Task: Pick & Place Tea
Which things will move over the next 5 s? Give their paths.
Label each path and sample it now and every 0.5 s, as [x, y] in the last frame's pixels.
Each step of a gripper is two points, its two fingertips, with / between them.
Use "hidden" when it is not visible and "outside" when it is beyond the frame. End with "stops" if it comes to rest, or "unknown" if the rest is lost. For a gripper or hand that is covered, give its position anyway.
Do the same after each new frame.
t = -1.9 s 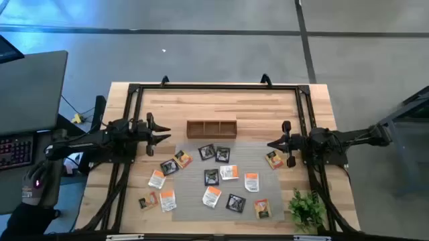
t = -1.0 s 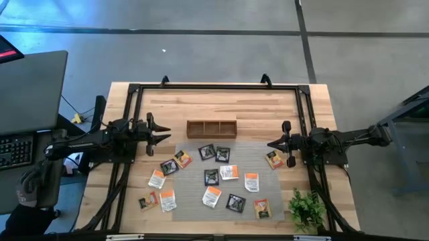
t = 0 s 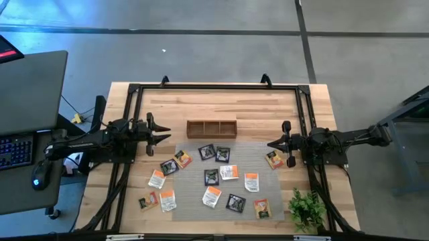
robot's left gripper: [170, 131]/[171, 136] [170, 131]/[171, 136] [170, 130]/[170, 135] [170, 131]/[170, 136] [170, 133]/[170, 138] [170, 127]/[170, 132] [170, 128]/[170, 133] [169, 124]/[170, 129] [165, 116]/[166, 120] [176, 121]/[178, 126] [178, 119]/[180, 123]
robot's right gripper: [267, 145]/[267, 145] [267, 145]/[267, 145] [267, 145]/[267, 145] [267, 145]/[267, 145] [268, 141]/[268, 141] [269, 134]/[269, 134] [273, 122]/[273, 122] [270, 129]/[271, 124] [263, 137]/[265, 131] [270, 152]/[272, 147] [271, 156]/[272, 151]

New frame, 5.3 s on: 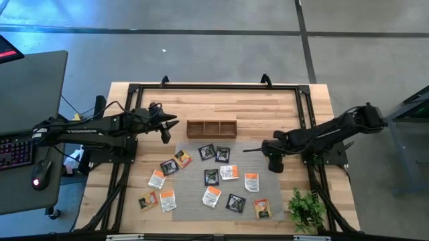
yellow and red tea bag: hidden [274, 158] [254, 139] [229, 119] hidden hidden hidden [229, 126] stops
robot's left gripper: [177, 117]/[179, 121] [177, 117]/[179, 121] [177, 117]/[179, 121] [177, 116]/[179, 120] [177, 116]/[179, 120] [177, 116]/[179, 120] [177, 116]/[179, 120] [177, 117]/[179, 121] [173, 135]/[175, 138] [170, 151]/[173, 153] [172, 155]/[174, 158]
robot's right gripper: [272, 158]/[273, 152] [271, 157]/[271, 157] [250, 145]/[250, 145] [222, 113]/[222, 113] [222, 115]/[222, 115] [224, 119]/[224, 119] [222, 120]/[224, 117] [214, 138]/[215, 134] [214, 154]/[214, 150] [212, 149]/[213, 145] [212, 149]/[213, 145]

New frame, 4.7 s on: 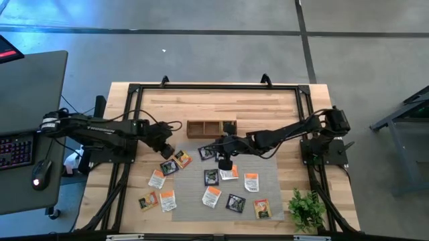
yellow and red tea bag: [182, 159] [182, 159] [182, 159] [182, 159] [182, 158] [189, 153] [193, 152] [194, 152] [195, 151] [195, 148] [214, 132]
robot's left gripper: [170, 152]/[173, 155] [172, 155]/[175, 157] [172, 156]/[175, 158] [173, 157]/[175, 159] [173, 158]/[174, 158] [187, 147]/[187, 147] [189, 148]/[189, 148] [191, 147]/[191, 147] [193, 145]/[193, 145] [192, 144]/[192, 145] [191, 141]/[193, 145]
robot's right gripper: [212, 149]/[213, 145] [212, 149]/[213, 145] [212, 149]/[213, 145] [212, 149]/[213, 145] [212, 149]/[213, 145] [213, 150]/[213, 146] [205, 150]/[205, 146] [200, 152]/[199, 146] [199, 151]/[199, 146] [199, 148]/[199, 148] [210, 137]/[210, 137]

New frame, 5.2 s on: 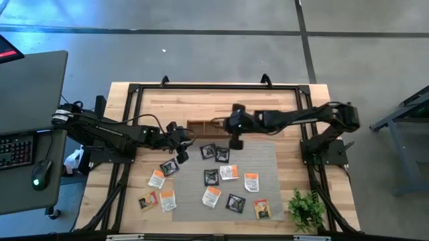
yellow and red tea bag: [262, 208] [262, 208] [262, 208] [262, 208] [262, 208] hidden hidden hidden hidden hidden [240, 131]
robot's left gripper: [191, 140]/[193, 144] [191, 138]/[193, 142] [191, 138]/[193, 142] [191, 138]/[193, 142] [191, 138]/[193, 142] [191, 138]/[193, 142] [191, 138]/[193, 142] [191, 138]/[193, 142] [191, 138]/[193, 142] [192, 138]/[193, 142] [200, 135]/[202, 139]
robot's right gripper: [225, 127]/[225, 127] [229, 126]/[229, 126] [229, 127]/[229, 126] [222, 132]/[223, 127] [213, 171]/[211, 166] [240, 195]/[240, 190] [259, 209]/[258, 204] [261, 206]/[261, 200] [263, 203]/[262, 198] [253, 191]/[252, 190] [241, 126]/[241, 126]

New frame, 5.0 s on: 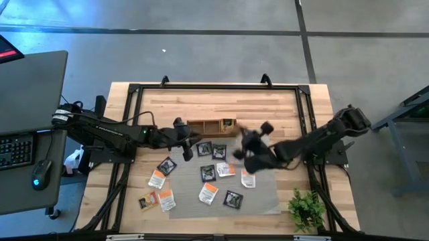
yellow and red tea bag: [240, 131] [221, 116] [217, 116] [212, 118] [211, 119] [216, 119] [223, 118] [229, 118] [230, 122] [228, 125] [227, 124]
robot's left gripper: [200, 135]/[202, 139] [203, 123]/[205, 127] [206, 121]/[209, 126] [209, 120]/[211, 124] [209, 120]/[211, 124] [208, 121]/[208, 121] [210, 116]/[210, 116] [226, 116]/[226, 116] [228, 119]/[228, 119] [224, 122]/[224, 122] [222, 121]/[222, 121]
robot's right gripper: [241, 126]/[241, 126] [226, 114]/[226, 113] [222, 112]/[222, 112] [218, 114]/[219, 113] [216, 116]/[216, 116] [218, 121]/[219, 120] [231, 136]/[233, 133] [250, 147]/[252, 144] [250, 149]/[252, 146] [251, 156]/[253, 153] [251, 156]/[252, 152]

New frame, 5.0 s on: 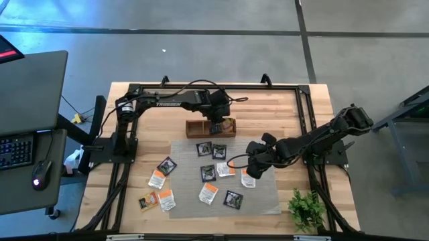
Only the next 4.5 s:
robot's left gripper: [222, 121]/[222, 121] [224, 118]/[224, 122] [206, 112]/[207, 115] [176, 127]/[176, 130] [165, 162]/[165, 165] [150, 188]/[150, 191] [146, 192]/[146, 195] [134, 199]/[134, 203] [141, 195]/[146, 202] [136, 198]/[140, 205]
robot's right gripper: [251, 156]/[252, 152] [251, 155]/[252, 151] [242, 151]/[243, 148] [233, 145]/[235, 141] [222, 135]/[223, 132] [224, 138]/[225, 134] [224, 138]/[225, 135] [223, 141]/[224, 138] stops

